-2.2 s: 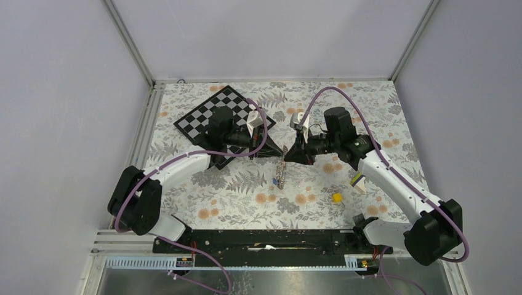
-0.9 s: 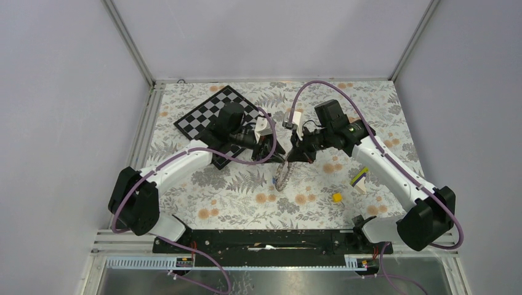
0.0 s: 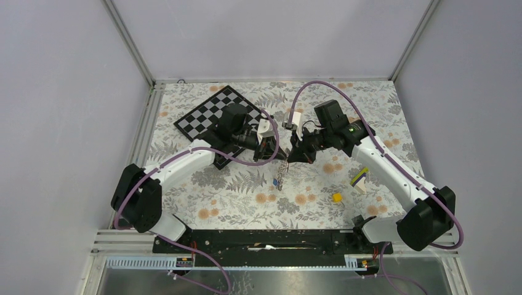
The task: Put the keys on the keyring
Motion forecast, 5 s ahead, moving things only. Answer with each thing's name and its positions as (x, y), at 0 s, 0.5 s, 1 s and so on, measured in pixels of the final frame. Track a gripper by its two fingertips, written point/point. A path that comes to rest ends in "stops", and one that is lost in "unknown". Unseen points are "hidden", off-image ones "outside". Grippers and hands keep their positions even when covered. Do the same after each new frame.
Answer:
robot's left gripper: (287, 158)/(287, 158) (285, 158)/(285, 158) (285, 156)/(285, 156) (284, 157)/(284, 157) (284, 157)/(284, 157) (284, 157)/(284, 157) (284, 157)/(284, 157) (284, 157)/(284, 157) (284, 157)/(284, 157) (284, 148)/(284, 150) (281, 147)/(281, 155)

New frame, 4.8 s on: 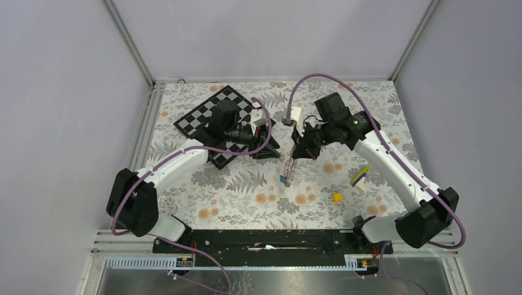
metal keyring with keys and blue tag: (288, 169) (287, 171) (286, 172) (285, 172) (284, 173) (283, 174) (284, 174) (283, 169) (280, 166) (278, 164) (278, 161)
robot's left gripper: (281, 147)/(281, 155) (281, 152)/(281, 159) (286, 154)/(285, 158) (287, 154)/(286, 157) (288, 155)/(287, 160) (288, 157)/(287, 159) (287, 159)/(287, 159) (285, 154)/(285, 154) (283, 151)/(283, 151) stops
robot's right gripper: (293, 156)/(293, 156) (292, 158)/(292, 158) (291, 159)/(291, 159) (290, 159)/(290, 159) (289, 159)/(289, 159) (289, 160)/(289, 160) (289, 161)/(289, 161) (287, 157)/(288, 152) (288, 147)/(290, 142) (286, 154)/(287, 151) (285, 155)/(286, 153)

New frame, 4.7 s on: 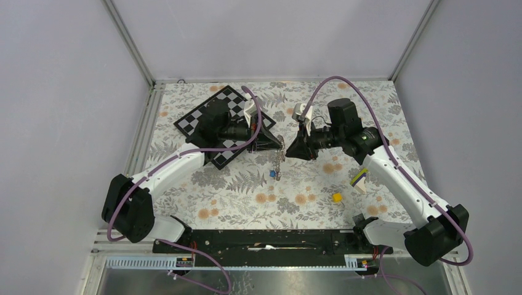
metal keyring with keys and blue tag: (278, 160) (278, 163) (278, 166) (278, 169) (279, 167) (277, 168) (279, 170) (278, 170) (276, 170) (276, 170) (283, 172)
robot's left gripper: (283, 147)/(283, 147) (282, 150)/(282, 150) (282, 152)/(282, 152) (282, 153)/(282, 153) (282, 153)/(282, 153) (281, 154)/(281, 154) stops

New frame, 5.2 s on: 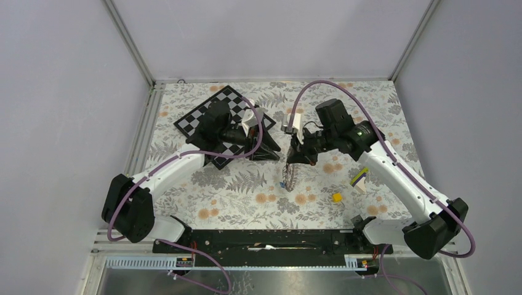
robot's left gripper: (281, 150)/(280, 158) (283, 153)/(281, 163) (283, 157)/(282, 164) stops

